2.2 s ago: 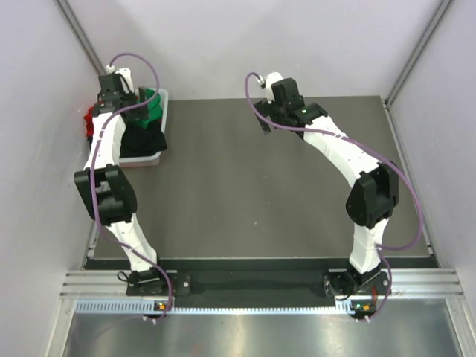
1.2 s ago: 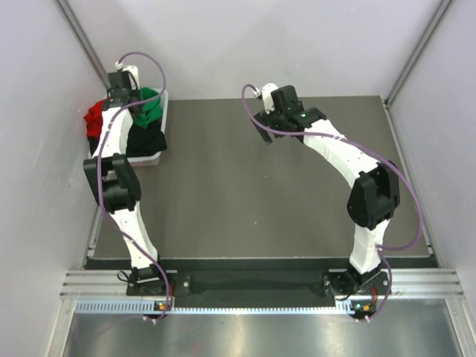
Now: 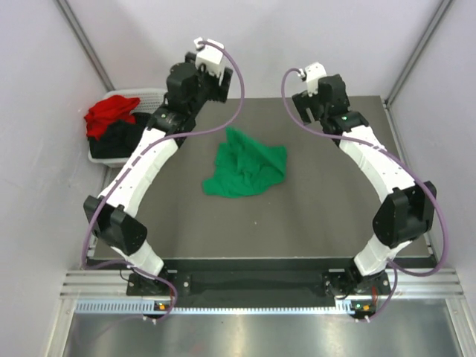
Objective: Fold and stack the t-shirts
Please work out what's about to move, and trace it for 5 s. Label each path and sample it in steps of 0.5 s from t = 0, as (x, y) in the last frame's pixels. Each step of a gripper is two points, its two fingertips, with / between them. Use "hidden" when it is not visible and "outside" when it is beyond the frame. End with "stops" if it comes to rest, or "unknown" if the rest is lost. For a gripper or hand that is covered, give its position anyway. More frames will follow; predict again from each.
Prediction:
green t-shirt: (245, 166) (245, 166) (245, 166) (245, 166) (245, 166) (245, 166) (245, 164) (275, 150) (281, 158) (277, 167) (277, 167)
robot's left gripper: (206, 71)/(228, 80) (196, 163)/(211, 167) (180, 158)/(190, 159) (172, 160)/(182, 159) (171, 162)/(181, 161) (172, 161)/(182, 160) (176, 164)/(185, 163) (197, 158)/(204, 158) (209, 136)/(214, 138) (214, 149)/(218, 151) (213, 156)/(218, 158)
robot's right gripper: (308, 110)/(334, 98) (253, 163)/(259, 139) (235, 172)/(236, 153) (231, 183)/(229, 165) (231, 175)/(229, 162) (234, 173)/(233, 165) (235, 142)/(235, 142) (297, 43)/(297, 43) (305, 131)/(305, 131) stops

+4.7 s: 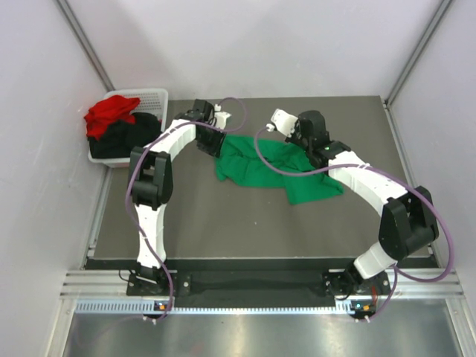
green t-shirt: (277, 167) (277, 167) (277, 167) (275, 166) (267, 170) (263, 173) (263, 173) (263, 173) (263, 173) (263, 171) (265, 169)
robot's left gripper: (214, 155)/(219, 157) (213, 156)/(217, 158) (215, 159)/(215, 159) (208, 126)/(208, 126) (197, 160)/(197, 160) (195, 147)/(202, 153) (191, 150)/(200, 154) (198, 158)/(205, 160) (202, 159)/(202, 159) (200, 146)/(200, 146) (196, 132)/(196, 132)
robot's right gripper: (308, 129)/(308, 129) (306, 128)/(306, 128) (305, 128)/(305, 128) (310, 124)/(310, 124) (326, 136)/(326, 136) (317, 150)/(317, 150) (316, 145)/(316, 145) (315, 147)/(315, 147) (314, 148)/(314, 148) (330, 135)/(330, 135) (317, 117)/(331, 105)

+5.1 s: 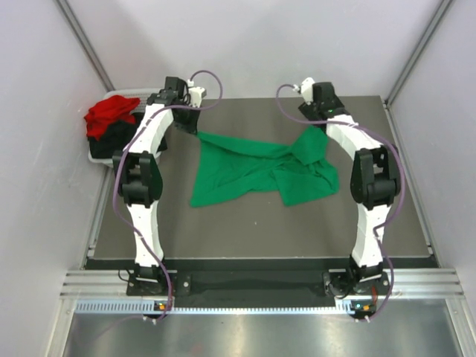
robot's left gripper: (197, 134)/(197, 134) (197, 138)/(197, 138) (196, 143)/(196, 143) (197, 145)/(197, 145) (198, 146)/(198, 146) (199, 146)/(199, 146) (201, 149)/(201, 149) stops
robot's right gripper: (321, 117)/(336, 106) (337, 131)/(349, 125) (328, 139)/(338, 134) (300, 139)/(309, 132) (310, 135)/(320, 129) (310, 142)/(318, 137) (315, 143)/(324, 137) (322, 140)/(332, 135) (310, 144)/(318, 139) (309, 143)/(318, 137) (326, 137)/(336, 131)

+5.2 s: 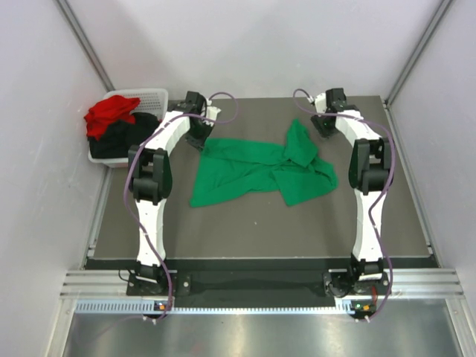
green t-shirt: (263, 167) (263, 167) (263, 167) (263, 167) (263, 167) (263, 167) (263, 167) (263, 167) (264, 166) (270, 153) (294, 124)
robot's left gripper: (202, 151)/(202, 151) (202, 151)/(202, 151) (202, 151)/(202, 151) (204, 150)/(204, 150) (206, 151)/(206, 151) (206, 151)/(206, 151) (206, 151)/(206, 151) (207, 151)/(207, 151) (205, 149)/(205, 149) (200, 107)/(200, 107) (198, 62)/(198, 62)
robot's right gripper: (324, 138)/(334, 132) (299, 142)/(307, 135) (299, 142)/(308, 136) (310, 134)/(320, 130) (311, 137)/(321, 133) (312, 144)/(321, 140) (310, 150)/(317, 147) (308, 148)/(312, 146) (314, 143)/(314, 143) (351, 85)/(351, 85) (390, 45)/(390, 45)

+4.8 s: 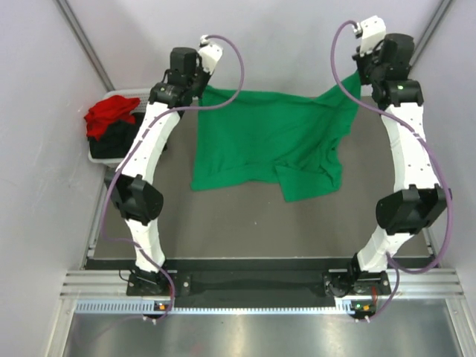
green t-shirt: (274, 138) (315, 109) (312, 117) (300, 161) (282, 180) (274, 177) (272, 167) stops
robot's left gripper: (199, 83)/(199, 83) (190, 54)/(190, 54) (156, 54)/(156, 54) (162, 84)/(162, 84) (186, 133)/(186, 133) (193, 122)/(193, 122) (194, 104)/(194, 104) (203, 102)/(203, 102) (203, 113)/(203, 113) (208, 93)/(208, 93) (210, 99)/(210, 99)
robot's right gripper: (365, 65)/(365, 65) (422, 32)/(422, 32) outside (472, 54)/(472, 54) (360, 92)/(360, 92) (344, 93)/(344, 93) (339, 90)/(339, 90) (334, 91)/(334, 91) (333, 96)/(333, 96) (337, 90)/(337, 90) (339, 95)/(339, 95)

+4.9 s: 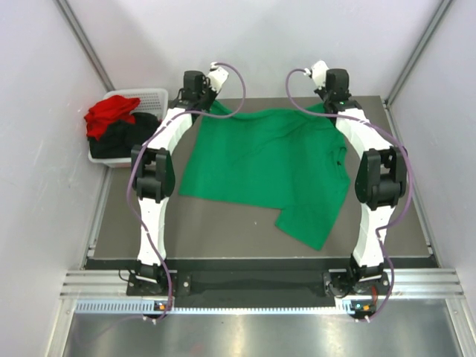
green t-shirt: (269, 166) (269, 168) (268, 169) (268, 172) (268, 176) stops
robot's left gripper: (210, 98)/(210, 98) (213, 113)/(213, 113) (208, 107)/(208, 107) (203, 113)/(203, 113) (201, 115)/(201, 115) (198, 136)/(198, 136) (195, 150)/(195, 150) (194, 126)/(198, 129) (203, 141)/(203, 141) stops
robot's right gripper: (339, 94)/(339, 94) (340, 96)/(340, 96) (342, 116)/(342, 116) (347, 124)/(347, 124) (342, 141)/(342, 141) (339, 158)/(339, 158) (331, 168)/(332, 167) (319, 147)/(333, 139) (318, 152)/(329, 146) (335, 149)/(345, 145) (336, 140)/(344, 137)

